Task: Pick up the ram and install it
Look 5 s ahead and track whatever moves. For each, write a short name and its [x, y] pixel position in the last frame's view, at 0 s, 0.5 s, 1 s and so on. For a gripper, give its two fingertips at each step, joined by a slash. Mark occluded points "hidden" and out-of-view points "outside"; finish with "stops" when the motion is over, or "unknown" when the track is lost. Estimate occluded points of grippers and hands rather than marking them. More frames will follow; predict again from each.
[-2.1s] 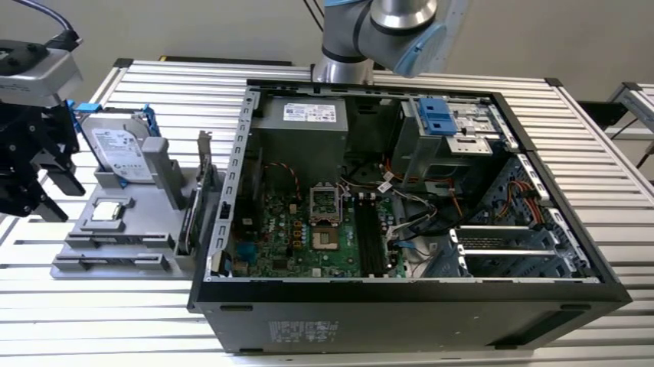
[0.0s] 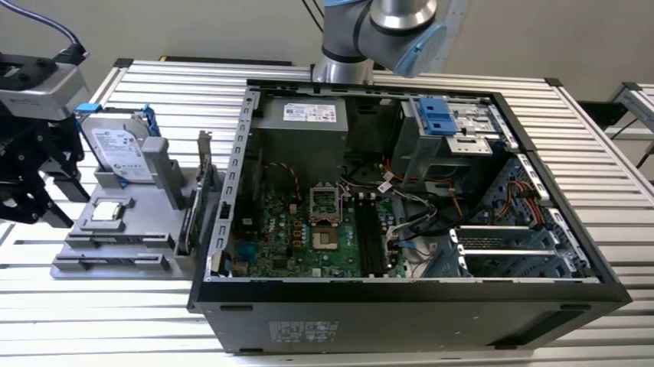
gripper: [43, 241]/[86, 178] [46, 244]/[88, 181] [48, 246]/[90, 184] [51, 248]/[92, 186] [53, 250]/[93, 188] [55, 252]/[95, 191] [58, 255]/[97, 193] [60, 257]/[98, 196] [63, 259]/[100, 198] [65, 261]/[101, 200] [67, 263]/[103, 202]

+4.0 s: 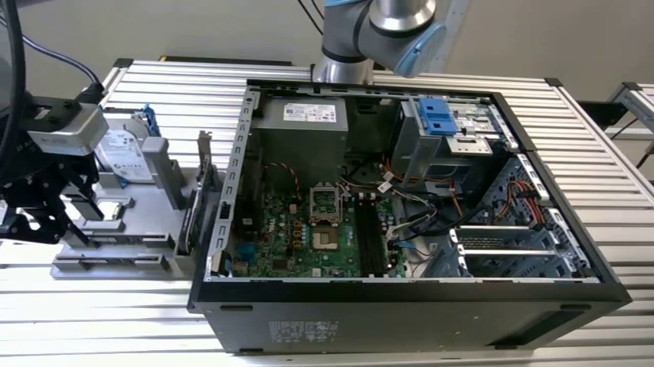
gripper: [63, 259]/[100, 198] [65, 261]/[101, 200] [67, 263]/[103, 202] [69, 264]/[104, 204] [71, 266]/[106, 206] [73, 268]/[107, 208] [75, 270]/[108, 210] [77, 272]/[109, 213] [78, 274]/[109, 215] stops

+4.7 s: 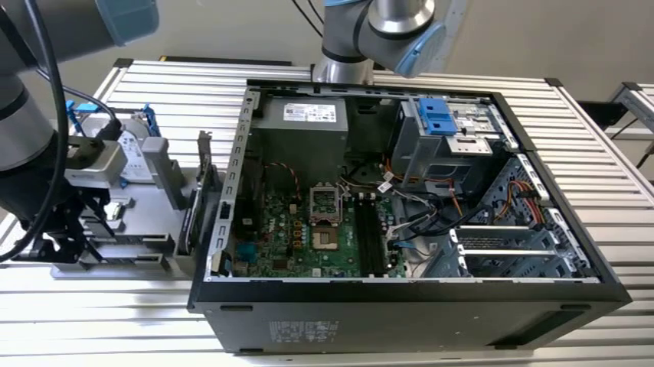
gripper: [79, 276]/[110, 217] [80, 277]/[110, 218] [81, 278]/[110, 220] [83, 279]/[111, 221] [86, 280]/[113, 222] [88, 281]/[114, 223] [91, 281]/[115, 224] [93, 282]/[116, 225] stops

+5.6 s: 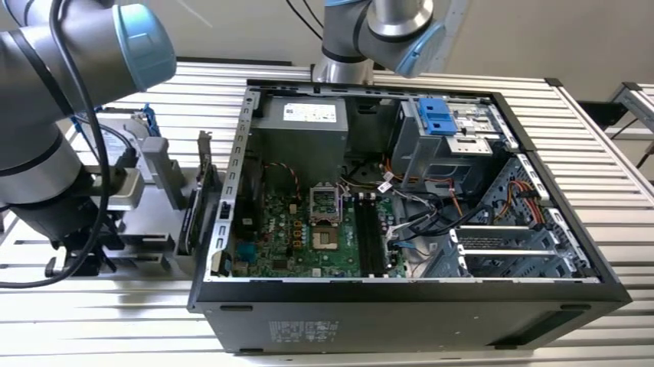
gripper: [99, 286]/[119, 231] [99, 286]/[119, 231] [114, 261]/[114, 261] [114, 261]/[114, 261] [114, 261]/[114, 261] [114, 261]/[114, 261] [114, 261]/[114, 261] [113, 261]/[113, 261] [111, 259]/[111, 259] [109, 256]/[109, 256] [107, 254]/[107, 254]

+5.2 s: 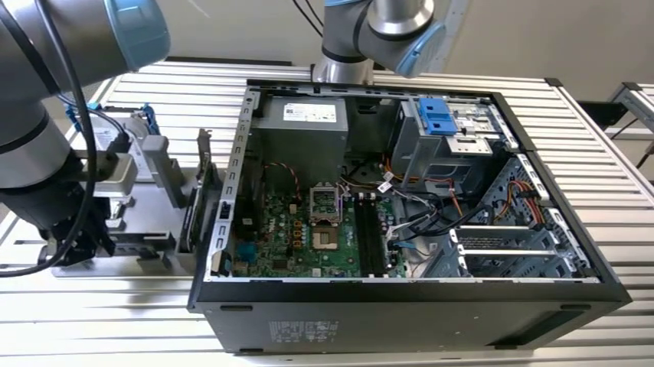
RAM stick: [105, 252] [104, 250] [102, 249] [101, 247] [101, 245] [99, 243] [99, 242] [98, 240] stops
gripper: [106, 253]/[106, 253] [105, 251]/[105, 251] [104, 250]/[104, 250] [102, 248]/[102, 248] [101, 246]/[101, 246] [100, 245]/[100, 245] [99, 244]/[99, 244] [98, 243]/[98, 243] [97, 242]/[97, 242] stops

